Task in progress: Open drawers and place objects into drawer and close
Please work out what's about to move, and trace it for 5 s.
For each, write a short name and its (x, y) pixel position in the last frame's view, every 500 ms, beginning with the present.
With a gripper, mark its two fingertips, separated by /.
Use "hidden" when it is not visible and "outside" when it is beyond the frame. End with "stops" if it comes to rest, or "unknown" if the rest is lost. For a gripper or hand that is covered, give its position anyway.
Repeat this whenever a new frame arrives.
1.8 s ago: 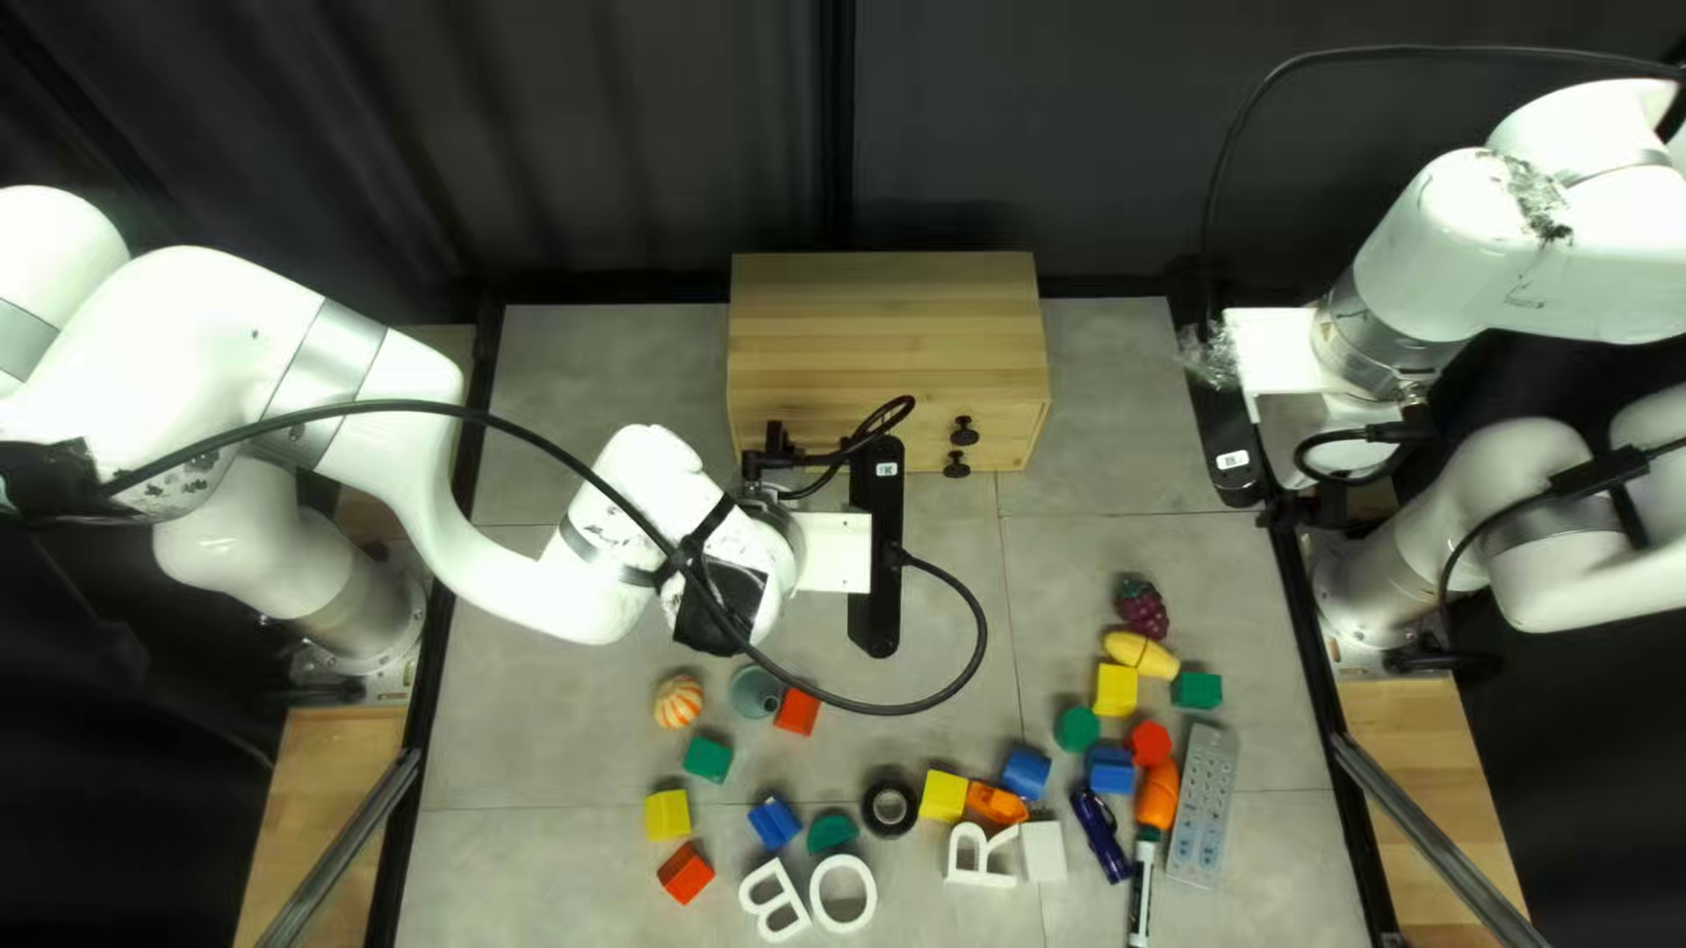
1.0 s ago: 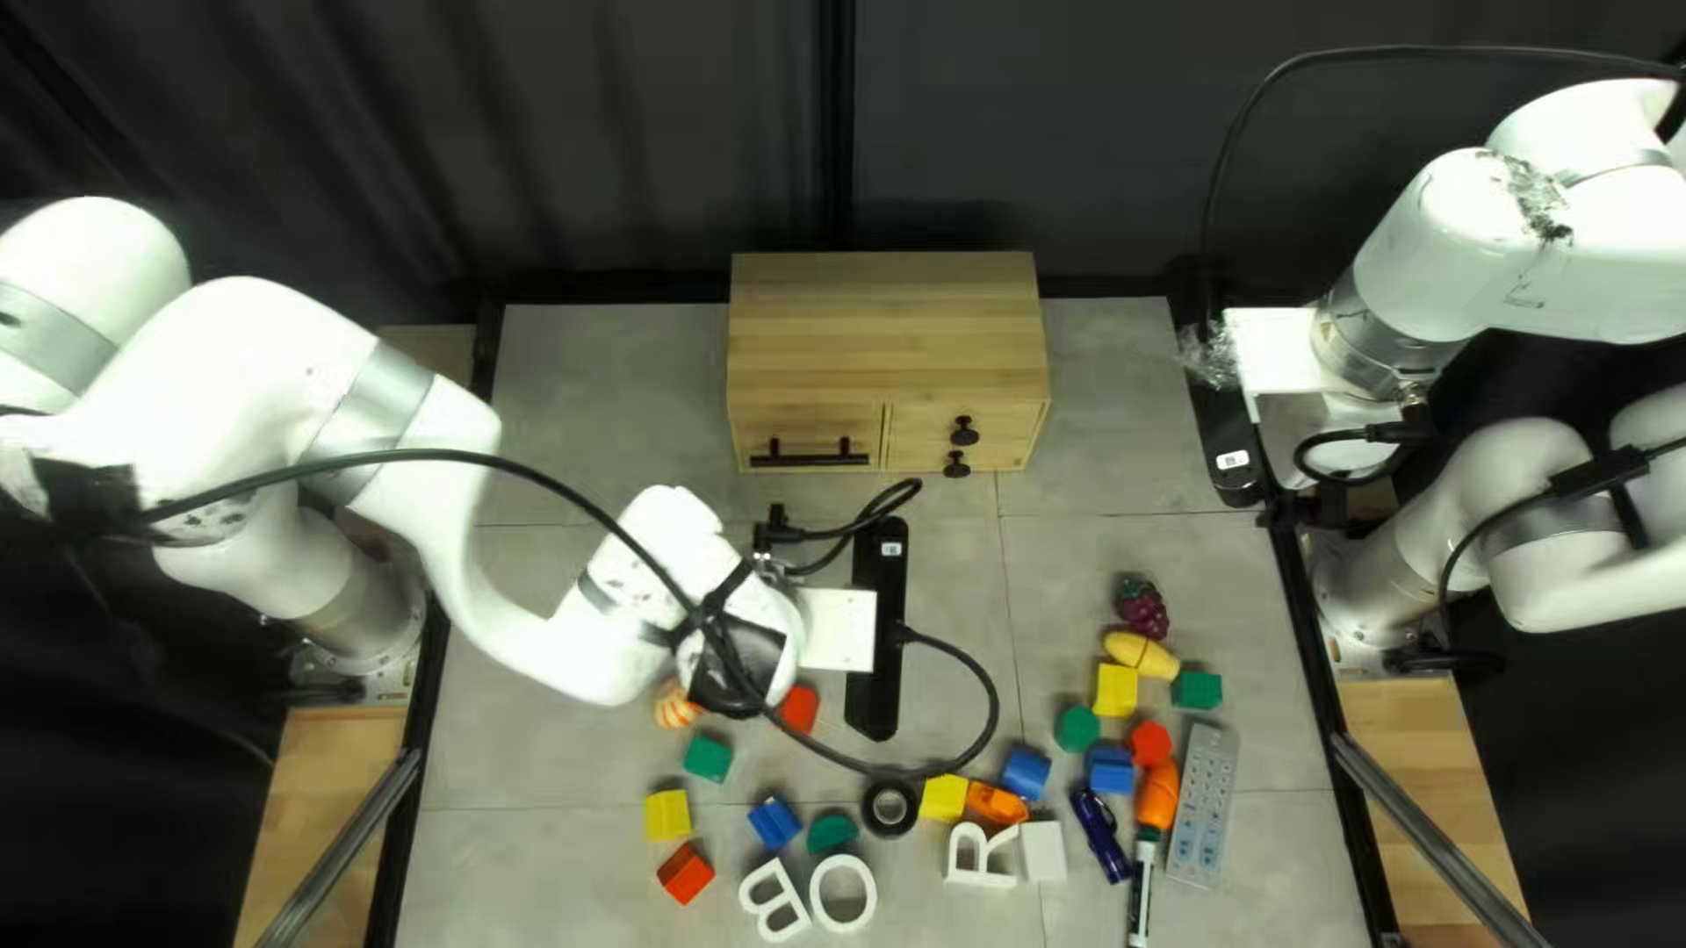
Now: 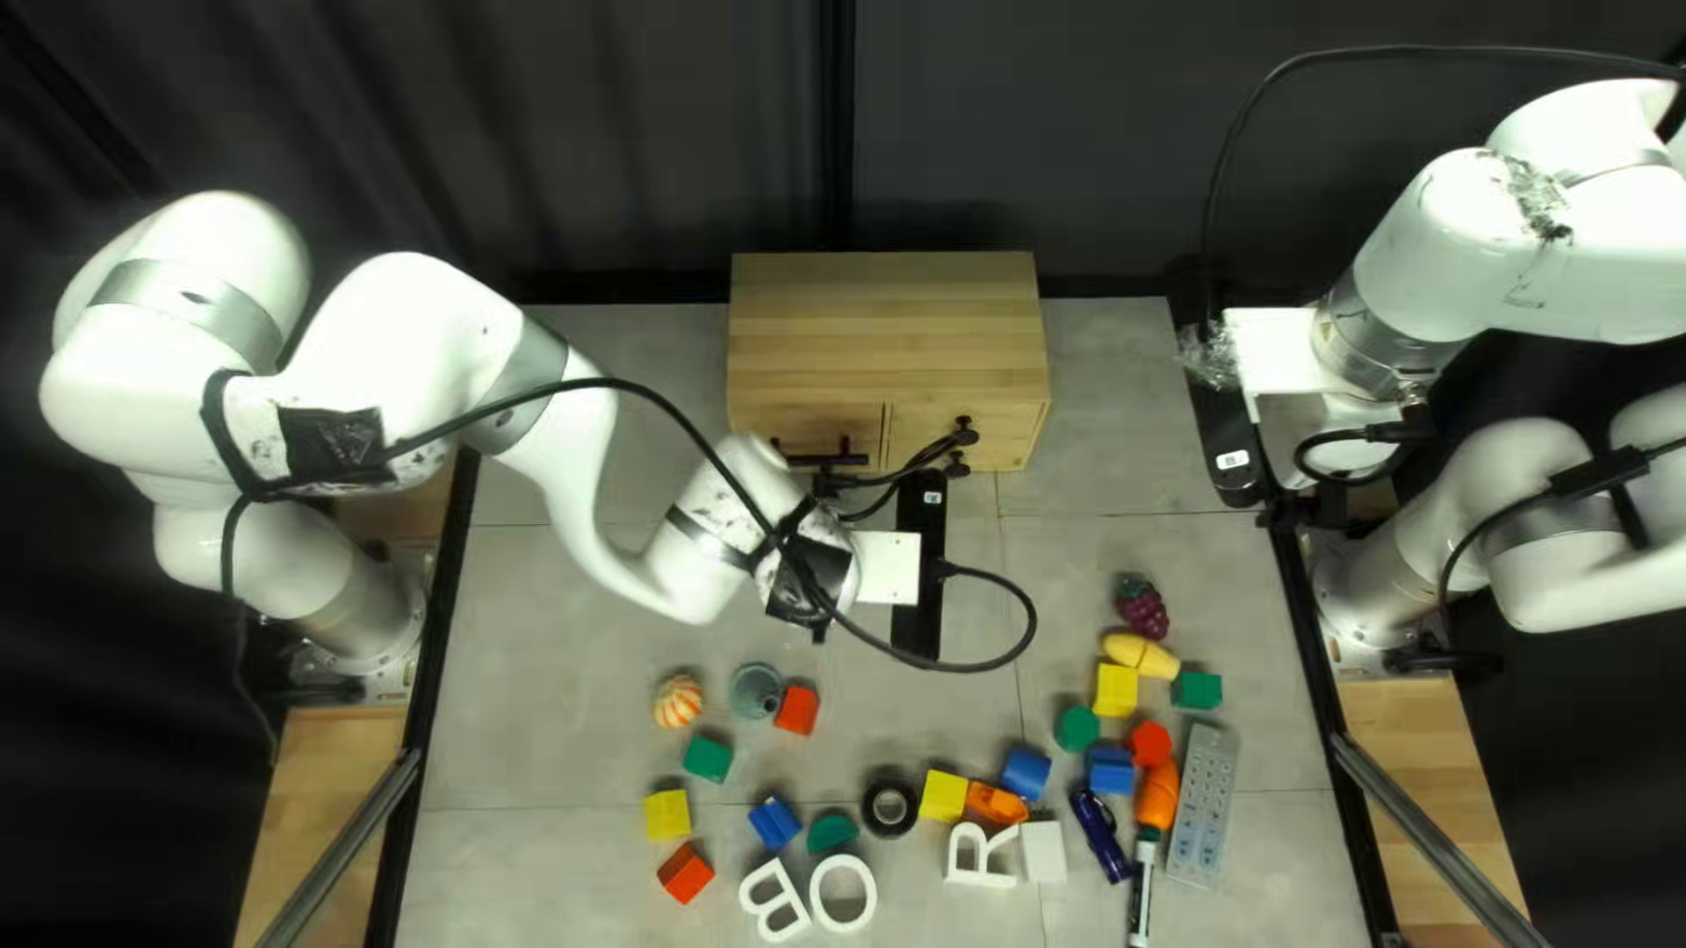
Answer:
left gripper: (825, 474)/(819, 614) (808, 504)/(799, 653) (792, 533)/(780, 693) (791, 530)/(781, 689) (800, 505)/(795, 658) (803, 467)/(802, 608) (800, 448)/(809, 587) (809, 446)/(823, 582) (809, 439)/(826, 571) stops

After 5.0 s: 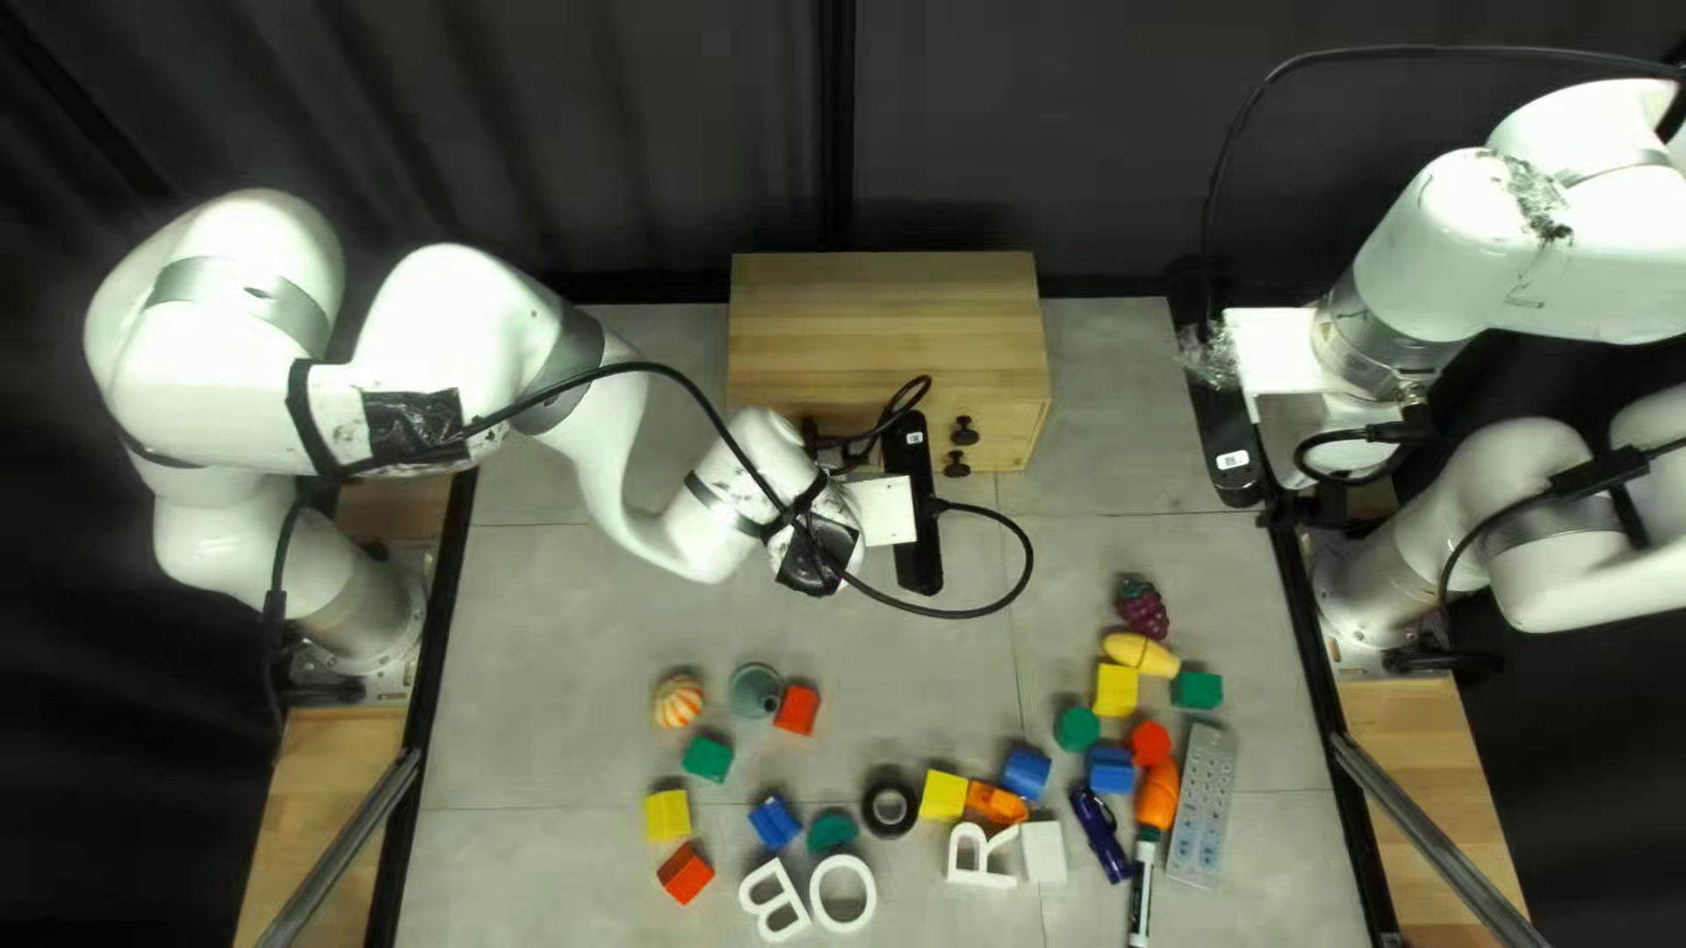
left gripper: (809, 432)/(830, 561) (801, 440)/(822, 575) (795, 449)/(816, 586) (809, 438)/(830, 572) (807, 438)/(829, 571) (803, 468)/(826, 605) (795, 506)/(816, 660) (775, 471)/(796, 655) (779, 463)/(798, 642) (796, 437)/(807, 606) (796, 437)/(809, 604)

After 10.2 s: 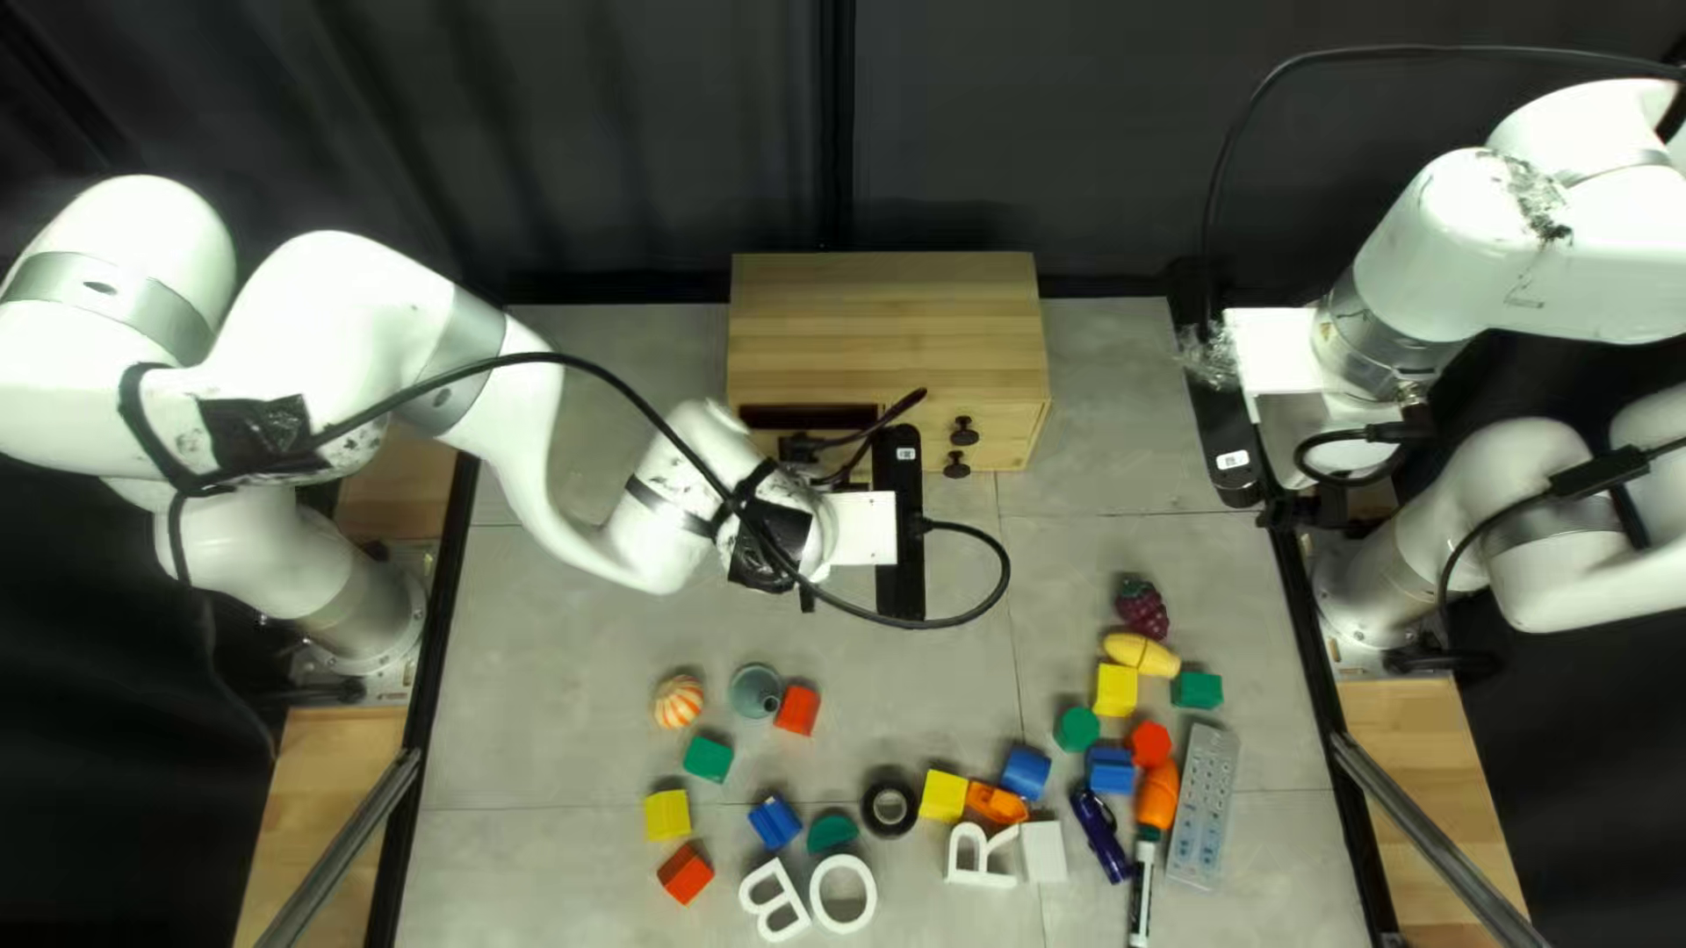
left gripper: (798, 448)/(806, 611) (802, 446)/(809, 608) (806, 445)/(811, 606) (802, 450)/(808, 611) (794, 463)/(802, 627) (804, 463)/(811, 627) (809, 457)/(823, 614) (806, 456)/(827, 613) (802, 474)/(825, 635) (797, 482)/(820, 649) (796, 485)/(815, 625)

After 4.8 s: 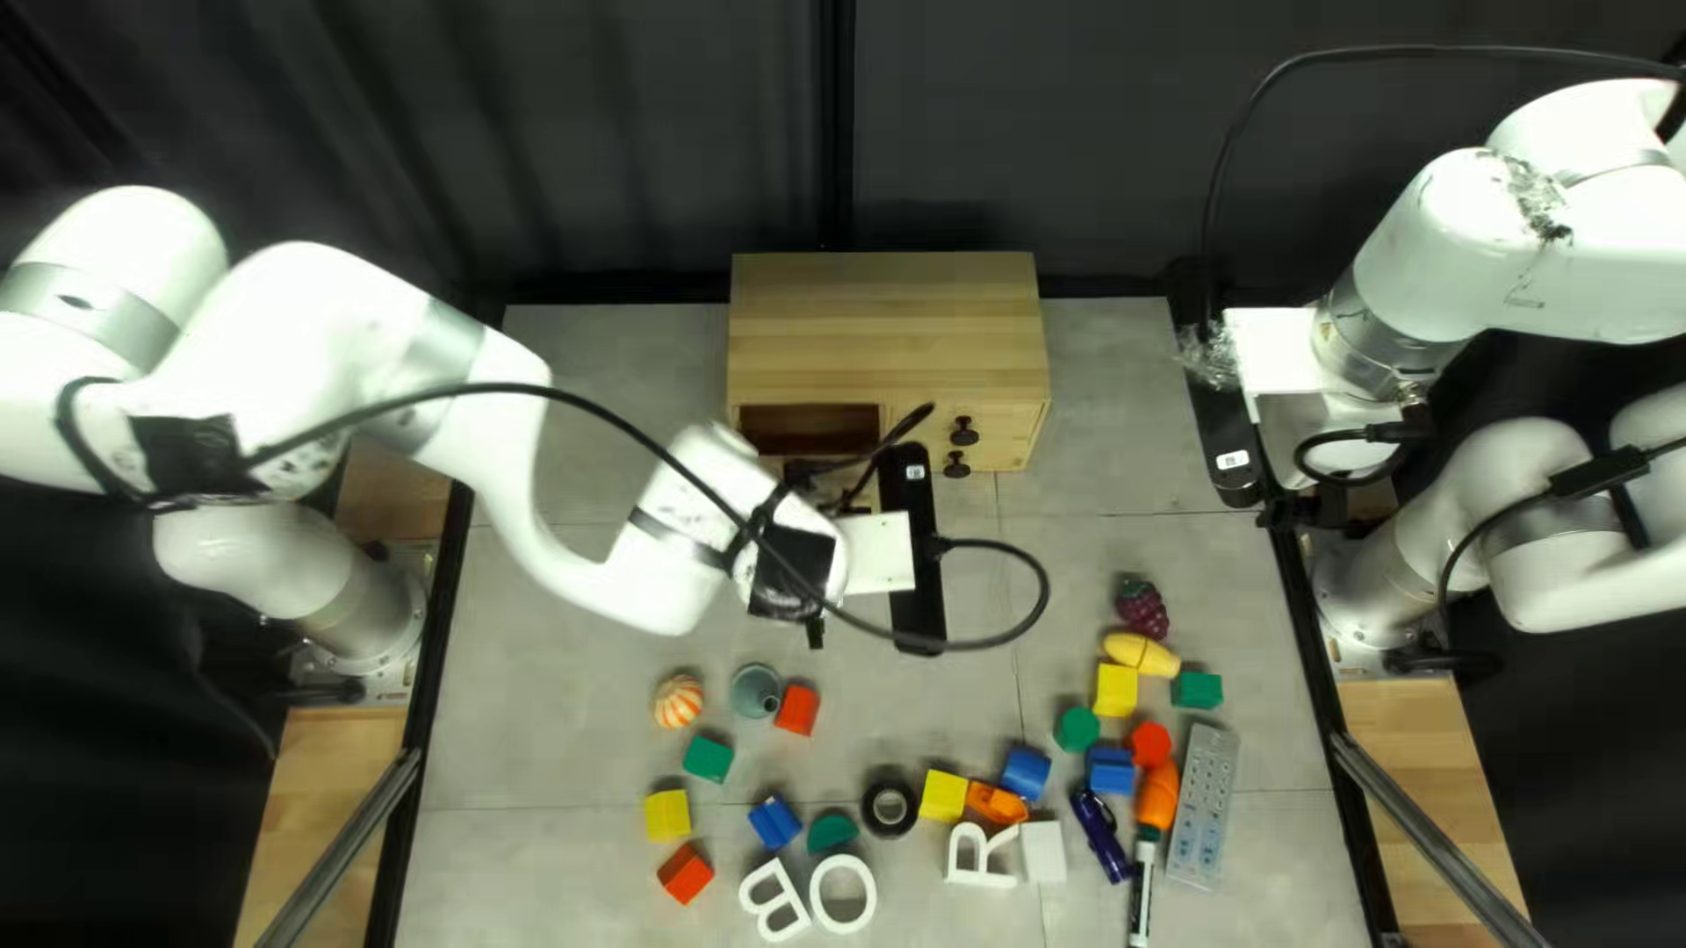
left gripper: (793, 477)/(817, 648) (800, 493)/(813, 599) (806, 510)/(810, 551) (812, 519)/(813, 535) (814, 521)/(815, 537) (814, 524)/(815, 539) (814, 529)/(816, 545) (814, 542)/(814, 558) (816, 549)/(816, 565) (815, 555)/(815, 571) (812, 563)/(812, 579)

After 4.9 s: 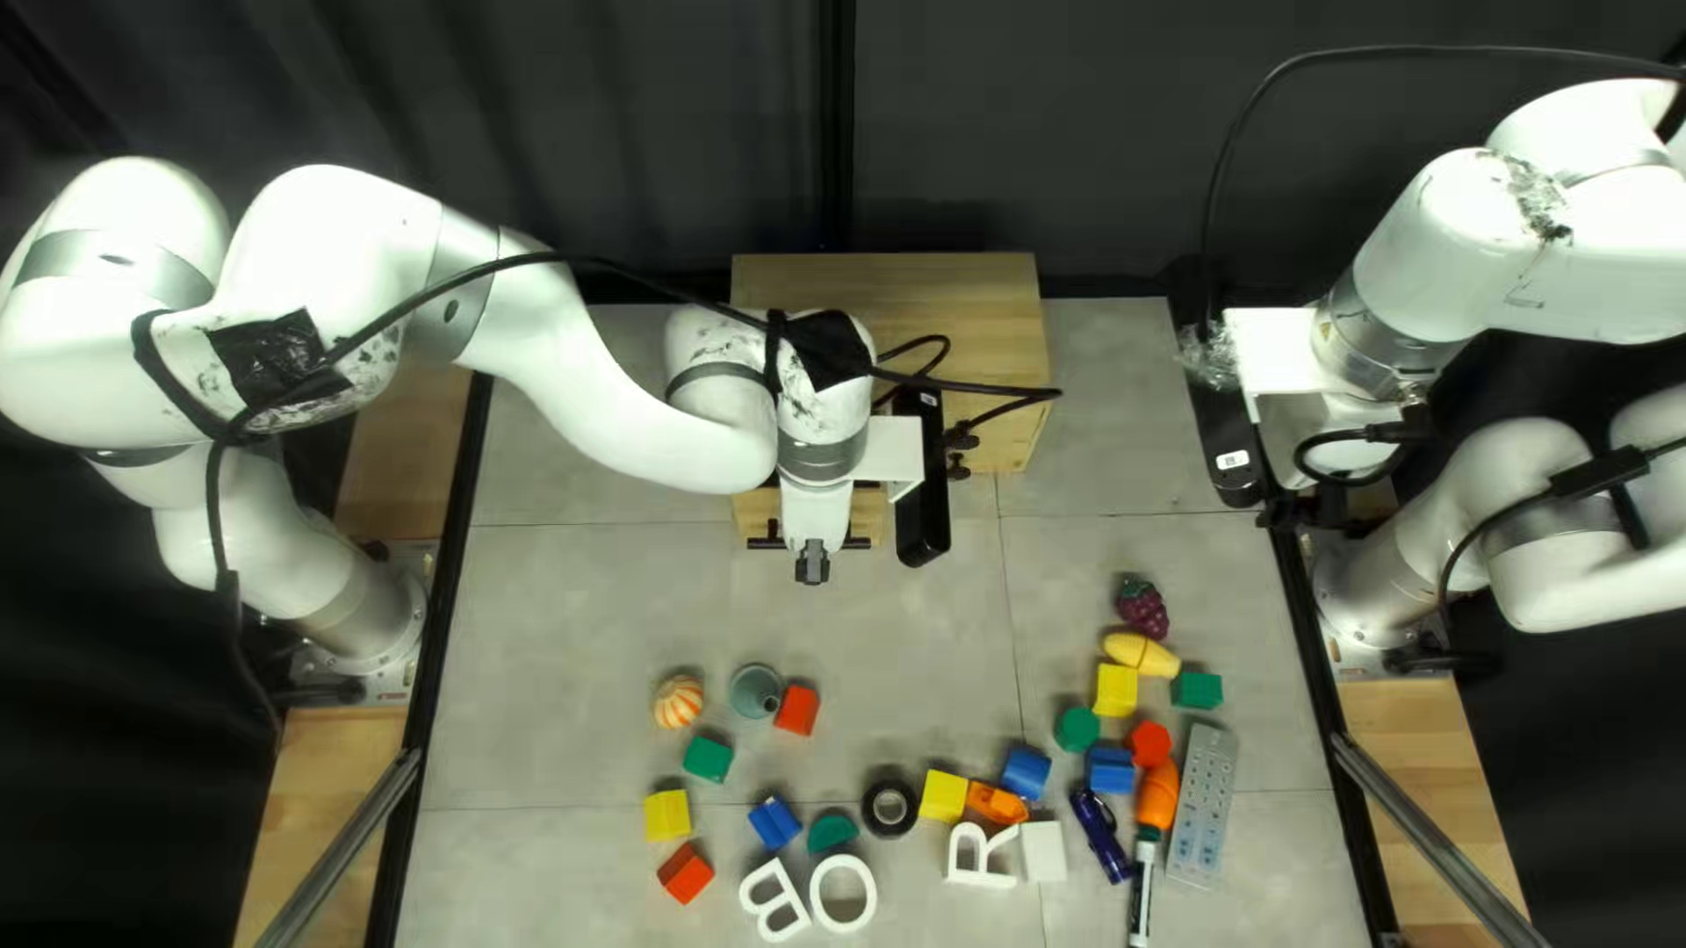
wooden drawer with black bar handle: (809, 463) (808, 476) (807, 488) (807, 500) stops
left gripper: (811, 561)/(811, 577) (812, 575)/(812, 591) (813, 589)/(813, 605) (814, 603)/(814, 619) (816, 614)/(816, 630) (812, 616)/(812, 632) (796, 605)/(796, 621) (789, 595)/(789, 611) (796, 598)/(796, 614) (805, 602)/(807, 618) (812, 608)/(815, 623)

